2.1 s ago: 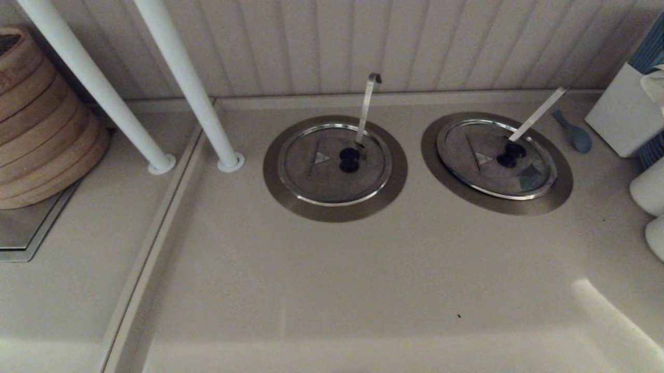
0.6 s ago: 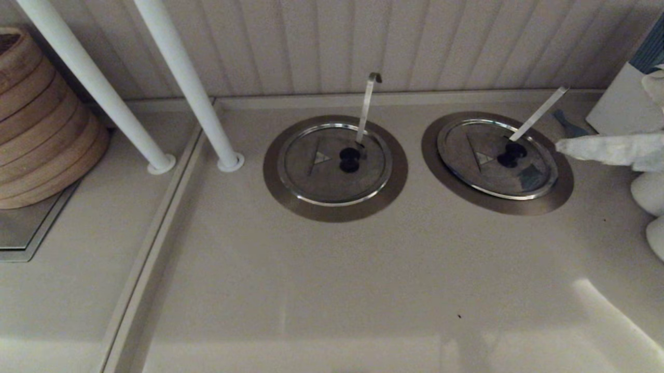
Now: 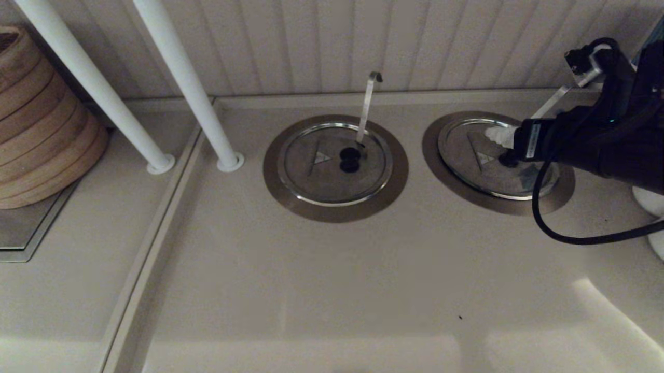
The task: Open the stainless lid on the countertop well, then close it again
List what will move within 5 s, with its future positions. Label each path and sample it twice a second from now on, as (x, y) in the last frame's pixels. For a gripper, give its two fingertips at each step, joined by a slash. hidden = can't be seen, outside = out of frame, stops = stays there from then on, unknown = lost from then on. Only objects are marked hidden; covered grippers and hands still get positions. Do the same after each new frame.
robot's right gripper: (490, 131)/(533, 130) (522, 129)/(570, 126) (527, 134)/(572, 134) (521, 128)/(558, 132) (510, 139)/(546, 144) (498, 143)/(532, 147) (497, 140)/(531, 146) (493, 144)/(526, 149) (493, 141)/(525, 148) (491, 138)/(523, 145) (491, 136)/(523, 144)

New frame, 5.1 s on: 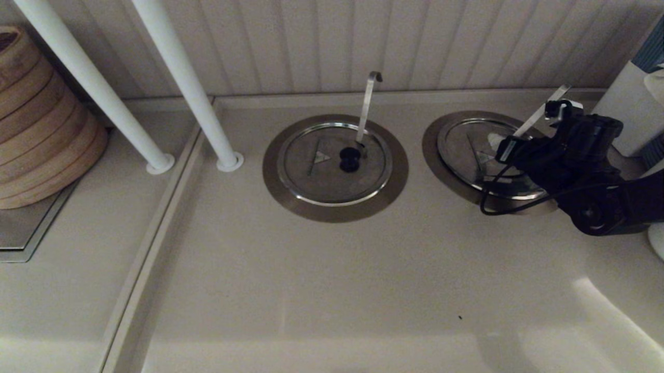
hinged stainless lid with black knob: (496, 157) (496, 157) (496, 157) (496, 157) (496, 157) (495, 156) (494, 155) (491, 154) (486, 151) (479, 150) (471, 149)
robot's right gripper: (491, 135)/(523, 142) (495, 127)/(528, 136) (497, 127)/(531, 135) (496, 135)/(530, 143) (489, 137)/(521, 145) (489, 132)/(522, 141) (488, 125)/(522, 133) (481, 123)/(515, 131) (465, 123)/(498, 130) (457, 125)/(491, 132) (436, 134)/(469, 139)

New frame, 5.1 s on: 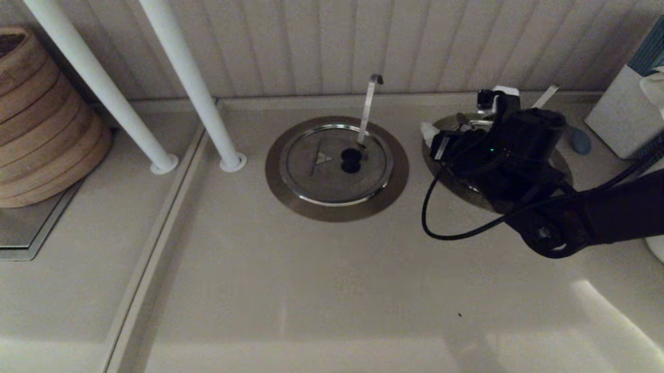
steel ladle with hooked handle: (529, 116) (529, 115) (526, 115) (524, 115) (524, 117) (523, 119) (515, 119) (514, 119) (513, 122) (518, 121) (524, 117)
robot's right gripper: (430, 139)/(464, 143) (426, 146)/(460, 150) (418, 144)/(453, 147) (401, 143)/(437, 145) (436, 107)/(476, 112) (511, 92)/(551, 96) (508, 103)/(544, 109) (508, 108)/(542, 114) (504, 112)/(535, 118) (519, 115)/(520, 115) (523, 106)/(524, 106)

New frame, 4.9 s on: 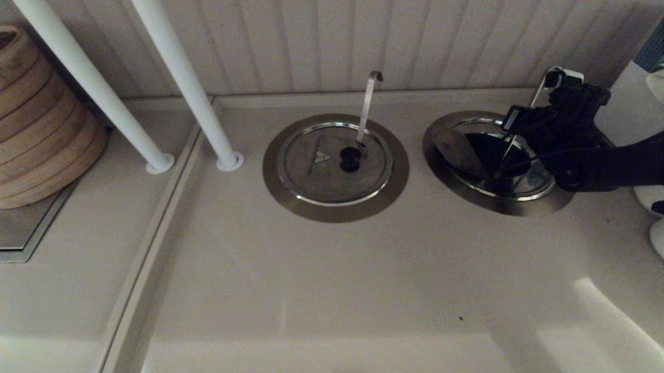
steel ladle with hooked handle: (523, 119) (531, 100) (534, 93) (533, 107) (536, 117) (540, 118) (536, 122) (534, 125) (541, 122) (538, 121) (534, 121)
robot's right gripper: (522, 109)/(523, 109) (533, 81)/(534, 81) (534, 75)/(535, 75) (524, 101)/(525, 101) (535, 112)/(536, 112) (531, 106)/(532, 106) (517, 112)/(518, 112) (530, 121)/(531, 121) (540, 117)/(541, 117) (533, 110)/(534, 110) (539, 100)/(540, 100)

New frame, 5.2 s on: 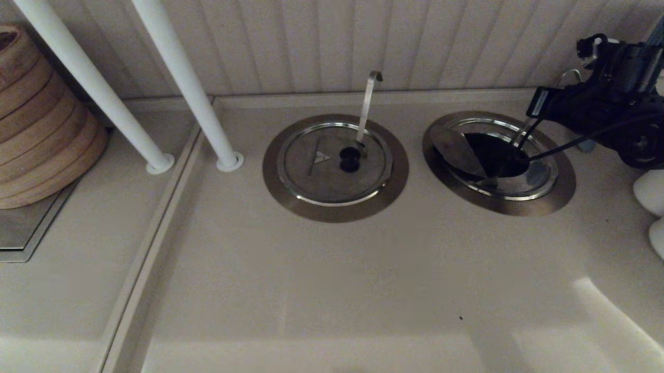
steel ladle with hooked handle: (533, 120) (530, 116) (521, 117) stops
robot's right gripper: (540, 98)/(541, 98) (546, 88)/(547, 89) (554, 78)/(555, 78) (548, 79)/(549, 79) (523, 84)/(524, 84) (470, 119)/(471, 119) (465, 131)/(466, 131) (458, 149)/(474, 142) (437, 166)/(475, 147) (427, 167)/(471, 147) (430, 160)/(478, 140)

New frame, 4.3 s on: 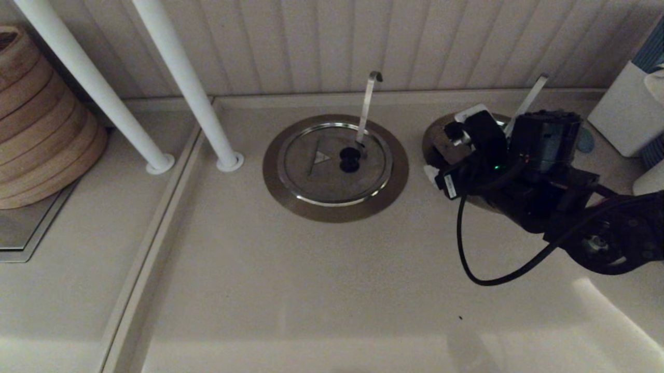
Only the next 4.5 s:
hinged stainless lid with black knob: (462, 154) (463, 153) (464, 151) (470, 148) (479, 147) (475, 149) (468, 152) (462, 154) stops
robot's right gripper: (428, 166)/(472, 146) (427, 163)/(474, 143) (441, 150)/(492, 130) (457, 133)/(512, 115) (491, 106)/(554, 90) (527, 89)/(596, 74) (513, 89)/(580, 75) (453, 139)/(507, 123) (432, 162)/(483, 143) (438, 166)/(487, 146)

